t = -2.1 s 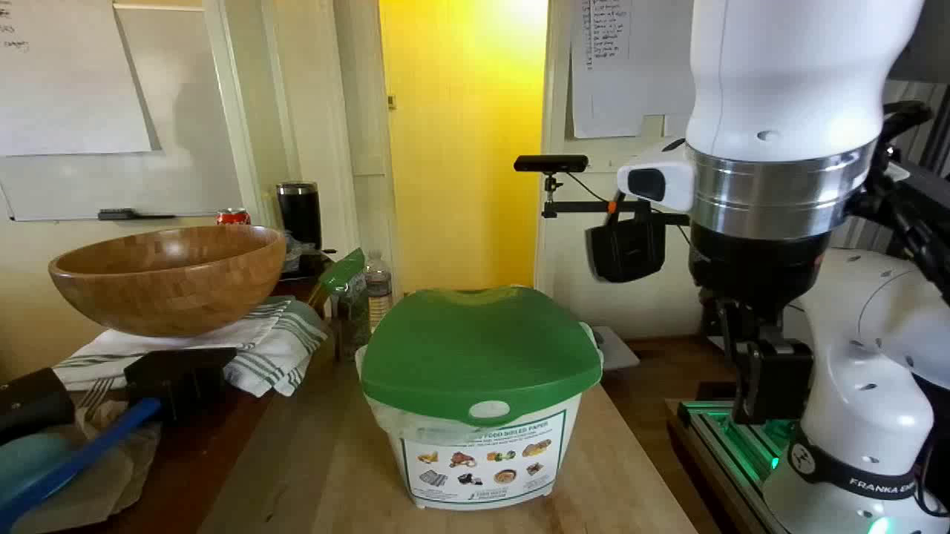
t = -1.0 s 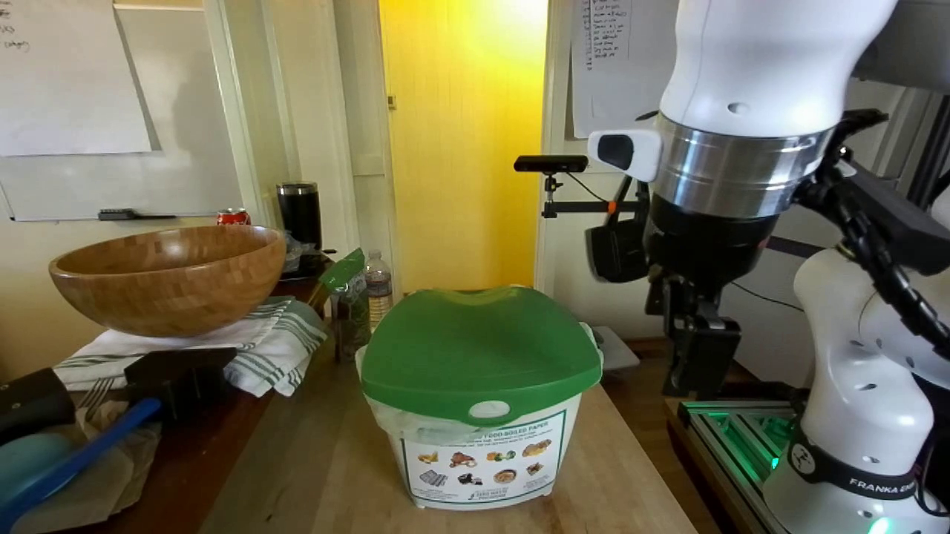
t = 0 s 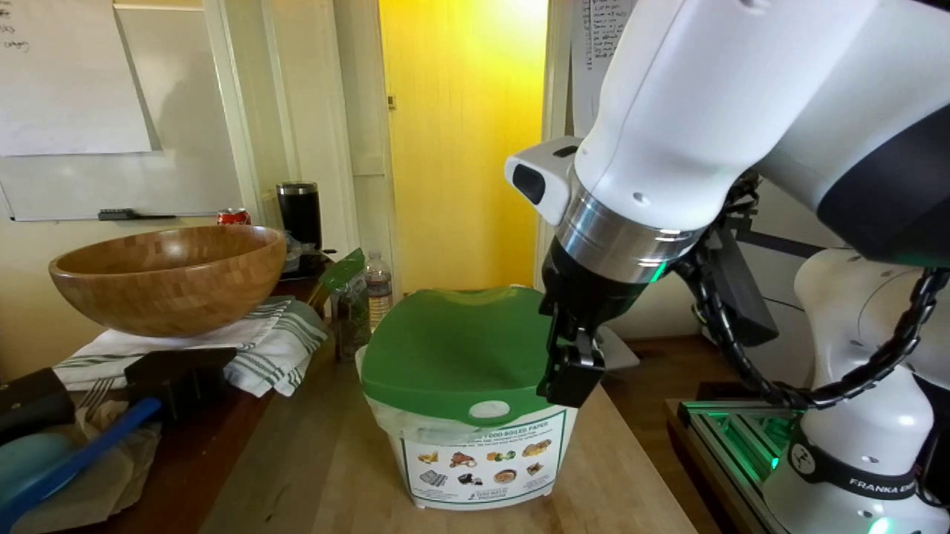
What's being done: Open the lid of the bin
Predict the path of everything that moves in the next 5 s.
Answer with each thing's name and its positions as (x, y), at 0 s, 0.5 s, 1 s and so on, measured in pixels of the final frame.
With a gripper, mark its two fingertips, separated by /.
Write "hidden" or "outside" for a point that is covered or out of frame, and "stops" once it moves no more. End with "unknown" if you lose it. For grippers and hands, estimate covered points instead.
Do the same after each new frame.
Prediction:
gripper: (544, 313)/(545, 387) (540, 317)/(541, 392) (526, 340)/(529, 416) (507, 340)/(512, 419) (495, 342)/(505, 422) (488, 339)/(502, 419) (489, 334)/(505, 414) (486, 342)/(505, 421) (484, 345)/(504, 424) (481, 338)/(500, 418) (479, 322)/(496, 402)

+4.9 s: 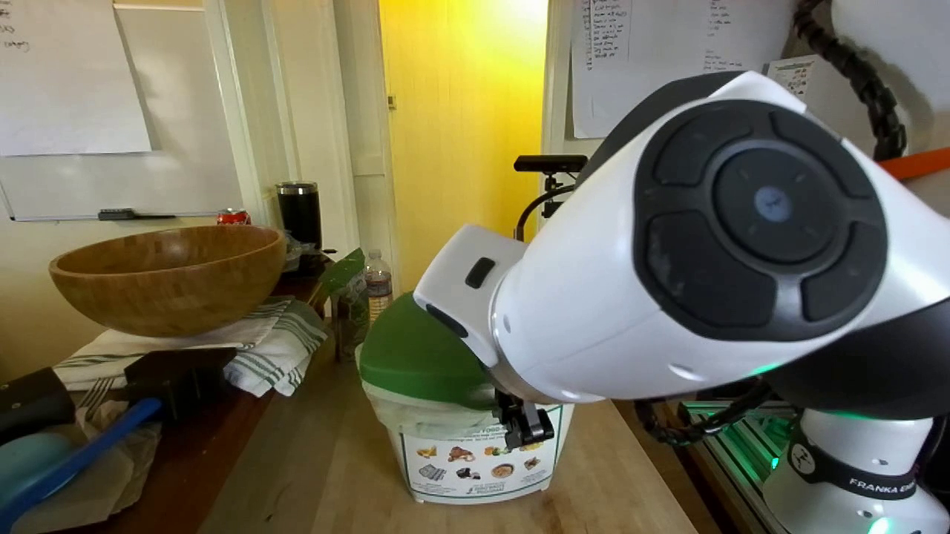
green bin lid: (477, 346) (471, 330) (469, 303) (470, 315) (470, 333) (471, 350) stops
gripper: (479, 325)/(497, 405) (476, 298)/(490, 378) (476, 254)/(483, 330) (479, 216)/(481, 286) (480, 202)/(481, 271) (477, 186)/(475, 254) (479, 228)/(483, 298) (488, 274)/(500, 350) (492, 303)/(508, 380) (492, 326)/(512, 405) (487, 348)/(507, 428)

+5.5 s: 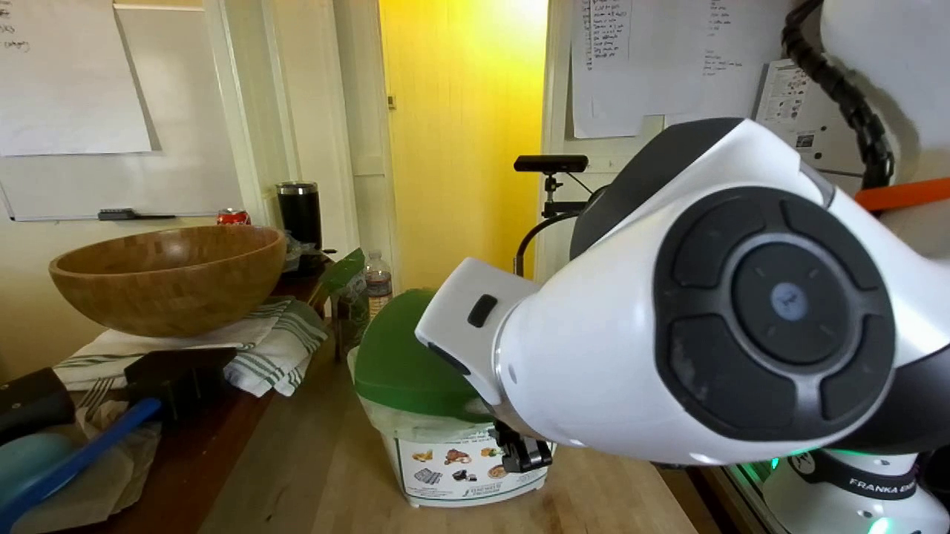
green bin lid: (471, 352) (471, 352) (471, 351) (470, 350) (469, 343) (468, 336) (467, 317) (466, 283) (465, 264) (463, 246) (462, 233)
gripper: (476, 343)/(493, 424) (469, 341)/(487, 420) (467, 340)/(486, 418) (467, 333)/(485, 412) (467, 316)/(484, 397) (468, 300)/(482, 381) (472, 260)/(481, 343) (476, 223)/(479, 301) (478, 191)/(474, 265) (482, 167)/(474, 237) (484, 148)/(473, 212)

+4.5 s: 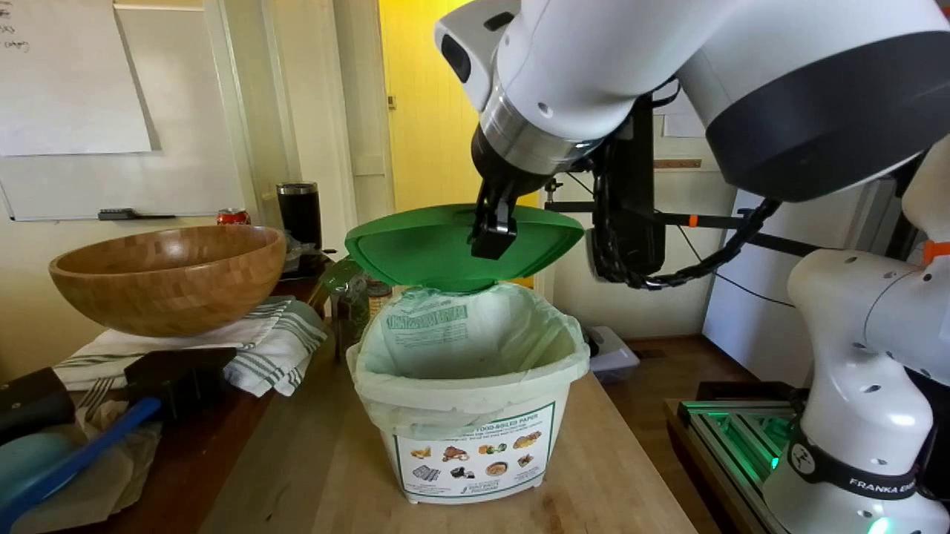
green bin lid: (463, 245) (462, 232) (460, 225) (459, 223) (458, 221) stops
gripper: (482, 165)/(474, 235) (485, 147)/(473, 211) (490, 133)/(477, 192) (494, 135)/(481, 190) (497, 125)/(482, 179) (502, 120)/(486, 173) (505, 122)/(489, 174) (511, 114)/(493, 164) (512, 114)/(494, 164) (515, 109)/(497, 159) (518, 106)/(500, 157)

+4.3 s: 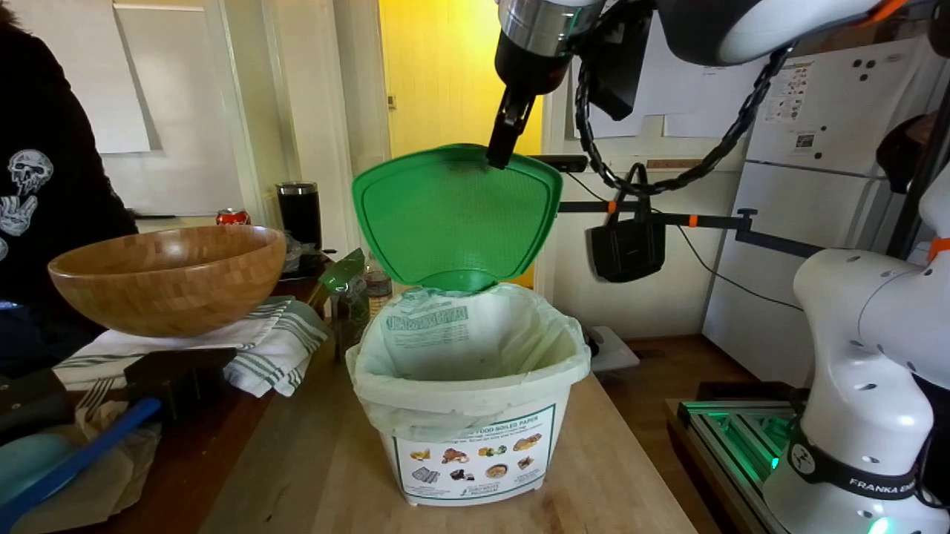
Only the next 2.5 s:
gripper: (514, 111)/(496, 161) (517, 106)/(499, 156) (514, 113)/(496, 163) (516, 127)/(500, 176) (553, 142)/(540, 183) (582, 156)/(581, 192)

